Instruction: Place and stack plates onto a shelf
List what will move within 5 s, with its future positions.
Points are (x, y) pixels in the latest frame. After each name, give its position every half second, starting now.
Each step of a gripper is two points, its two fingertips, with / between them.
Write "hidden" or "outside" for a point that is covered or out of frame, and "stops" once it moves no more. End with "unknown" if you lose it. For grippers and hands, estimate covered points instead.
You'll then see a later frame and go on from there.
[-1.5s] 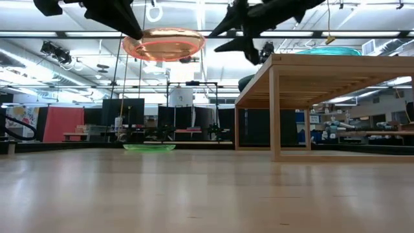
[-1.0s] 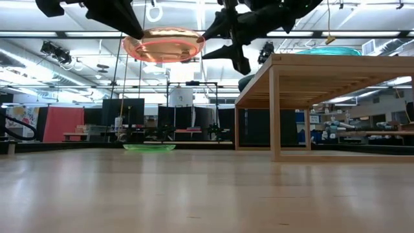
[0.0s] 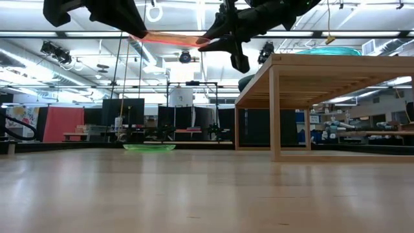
translucent orange plate: (170, 39) (171, 37) (171, 36) (187, 15) (221, 1) (257, 0) hidden hidden (311, 13) (313, 21) (314, 30)
robot's left gripper: (147, 34)/(145, 36) (149, 32)/(143, 37) (147, 33)/(138, 37) (143, 34)/(133, 35) stops
robot's right gripper: (198, 43)/(200, 48) (199, 47)/(199, 48) (198, 48)/(198, 49) (208, 31)/(208, 31) (240, 0)/(240, 1) outside (304, 3)/(305, 4) outside (325, 2)/(325, 3) (339, 22)/(340, 23) (337, 29)/(337, 29)

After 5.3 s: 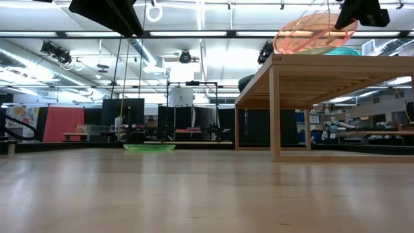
translucent orange plate: (315, 34) (312, 40) (312, 41) (316, 45) (322, 49) (326, 53) stops
robot's left gripper: (143, 34)/(133, 35) (143, 34)/(133, 35) (143, 34)/(133, 35) (143, 34)/(133, 35) (143, 34)/(133, 35) (143, 34)/(133, 35) (143, 34)/(133, 35) (109, 52)/(96, 47) (27, 60)/(6, 49) outside outside
robot's right gripper: (337, 29)/(337, 30) (332, 36)/(333, 36) (332, 37)/(332, 38) (331, 36)/(333, 40) (334, 37)/(339, 44) (347, 43)/(353, 51) (345, 45)/(352, 51) (339, 43)/(347, 50) (339, 43)/(347, 50) (334, 40)/(341, 48) outside

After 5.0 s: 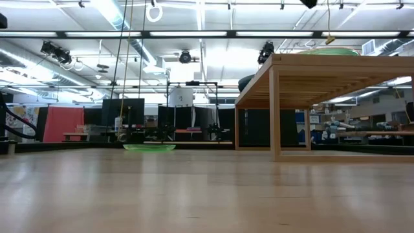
translucent pink plate: hidden hidden hidden hidden hidden hidden hidden hidden (8, 123) (29, 116) (50, 110)
white plate: hidden hidden hidden (0, 147) (0, 149) (0, 151) (0, 151) (0, 151) (2, 152) (6, 153) (10, 155)
robot's left gripper: outside outside outside outside outside outside outside outside (2, 139)/(2, 139) (62, 131)/(62, 131) (98, 126)/(98, 126)
robot's right gripper: outside (240, 11)/(241, 27) (234, 28)/(236, 43) (232, 25)/(234, 40) (232, 25)/(234, 40) (232, 25)/(234, 40) (232, 25)/(234, 40) (228, 20)/(230, 35) (219, 7)/(222, 25) stops

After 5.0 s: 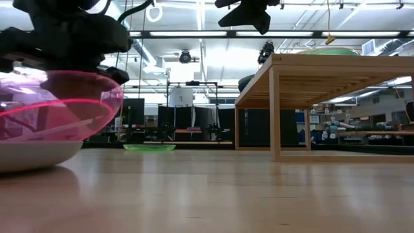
translucent pink plate: (50, 110) (103, 102) (181, 95) (194, 80) (196, 77) (197, 76) (196, 76) (199, 70) (217, 44) (235, 17) (261, 4)
white plate: (10, 155) (18, 155) stops
robot's left gripper: (98, 126)/(98, 126) (131, 95)/(131, 95) (156, 78)/(156, 78) (166, 67)/(166, 67) (167, 66)/(167, 66) (168, 66)/(168, 66) (168, 66)/(168, 66) (167, 66)/(169, 66) stops
robot's right gripper: (219, 8)/(222, 25) (215, 6)/(220, 24) (210, 11)/(218, 21) (211, 22)/(219, 27) (205, 46)/(214, 41) (207, 51)/(212, 49) (207, 50)/(207, 50) (207, 50)/(207, 50) (224, 35)/(224, 35) outside outside

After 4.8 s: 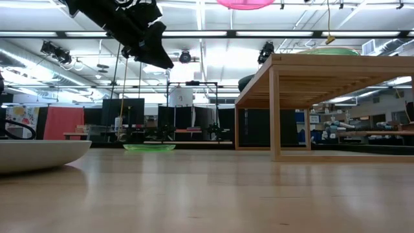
translucent pink plate: (246, 0) (283, 10) (321, 20) (320, 37) (316, 41) (316, 45) (317, 47) (317, 48) (317, 49) (323, 51) (325, 52)
robot's right gripper: outside (312, 7)/(312, 7) (316, 28)/(317, 28) (316, 38)/(316, 38) (312, 43)/(313, 44) (312, 42)/(313, 44) (311, 41)/(314, 46) (307, 40)/(310, 48) (303, 58)/(305, 65) (305, 58)/(306, 64) (298, 50)/(300, 56)

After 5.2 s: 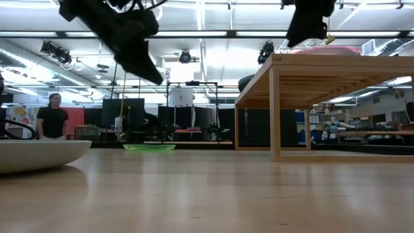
white plate: (18, 155) (18, 155) (18, 155) (18, 155) (18, 155) (19, 136) (26, 147) (99, 125) (143, 97) (176, 69) (184, 63)
robot's left gripper: (161, 82)/(163, 80) (104, 110)/(100, 106) (60, 112)/(51, 107) (56, 111)/(45, 108) (59, 134)/(49, 132) (32, 158)/(23, 158) (35, 151)/(34, 150) (104, 120)/(104, 119) (153, 66)/(154, 66) (150, 56)/(151, 56) (150, 56)/(151, 56)
robot's right gripper: (289, 41)/(290, 48) (274, 13)/(274, 24) (274, 11)/(275, 22) (274, 11)/(275, 22) (274, 11)/(275, 22) (274, 11)/(275, 22) (270, 6)/(270, 17) (265, 8)/(267, 18) outside/(250, 3) (210, 12)/(216, 14) (204, 37)/(211, 35)

